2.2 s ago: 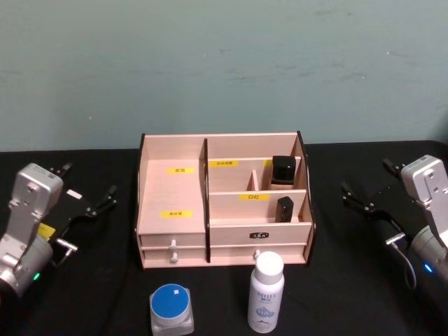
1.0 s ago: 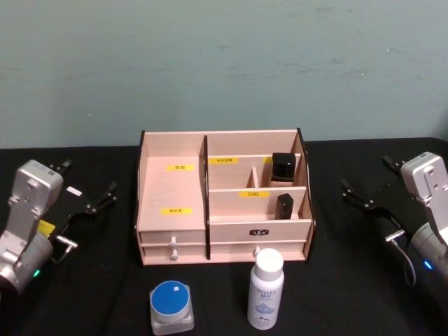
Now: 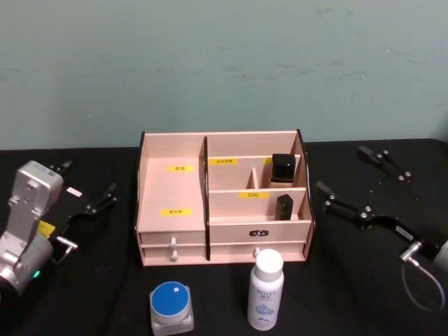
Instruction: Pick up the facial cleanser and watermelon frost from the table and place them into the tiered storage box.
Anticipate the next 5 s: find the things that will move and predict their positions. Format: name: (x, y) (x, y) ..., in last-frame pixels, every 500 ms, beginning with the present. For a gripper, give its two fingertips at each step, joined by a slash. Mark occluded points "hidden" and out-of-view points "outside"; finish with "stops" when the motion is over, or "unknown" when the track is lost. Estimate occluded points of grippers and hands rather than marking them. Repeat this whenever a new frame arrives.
white bottle: (266, 291) (266, 291) (266, 291) (266, 291) (266, 291) (266, 291) (266, 291) (266, 262) (267, 210) (267, 153) (253, 141)
robot's right gripper: (323, 184)/(363, 150) (267, 227)/(299, 187) (253, 261)/(283, 220) (254, 281)/(282, 241) (252, 293)/(279, 255) (249, 298)/(275, 261) (253, 290)/(270, 266) (255, 282)/(271, 260) (255, 206)/(274, 185) (256, 150)/(276, 132) (240, 142)/(259, 125)

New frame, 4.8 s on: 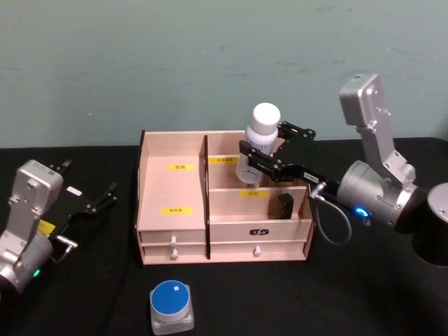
white bottle: (258, 144) (246, 137) (234, 135) (236, 160) (234, 161) (227, 160) stops
robot's right gripper: (247, 142)/(267, 125) (236, 136)/(255, 119) (222, 136)/(240, 121) (223, 164)/(241, 148) (223, 161)/(241, 146) (220, 162)/(244, 142) (220, 162)/(250, 136) (223, 139)/(256, 108) (221, 183)/(252, 146) (193, 253)/(217, 211) (165, 318)/(182, 269)

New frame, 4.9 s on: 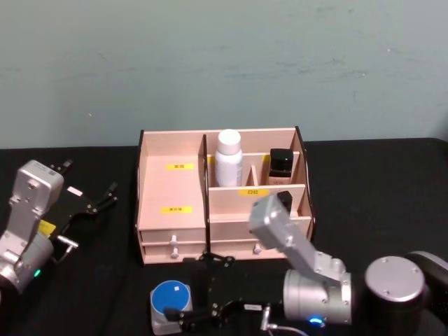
clear jar with blue lid: (171, 309) (171, 309) (171, 309) (171, 309) (170, 310) (169, 309) (176, 308) (178, 309) (173, 286) (167, 244) (169, 209)
robot's right gripper: (169, 307)/(187, 260) (165, 322)/(181, 274) (162, 314)/(179, 269) (152, 313)/(168, 268) (149, 317)/(165, 273) (150, 315)/(165, 274) (155, 309)/(168, 277) (157, 310)/(170, 278) (153, 293)/(167, 260) (143, 245)/(161, 215) (145, 208)/(167, 182)

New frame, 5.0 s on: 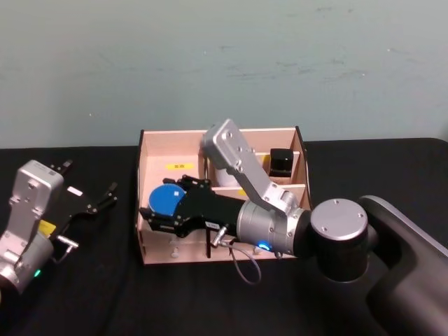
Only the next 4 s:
clear jar with blue lid: (169, 209) (169, 188) (170, 190) (171, 193) stops
robot's right gripper: (145, 208)/(167, 182) (145, 186)/(168, 162) (148, 187)/(172, 164) (147, 190)/(174, 165) (146, 176)/(179, 145) (150, 170)/(186, 135) (247, 146)/(290, 119) (327, 155)/(375, 139) (327, 154)/(374, 138)

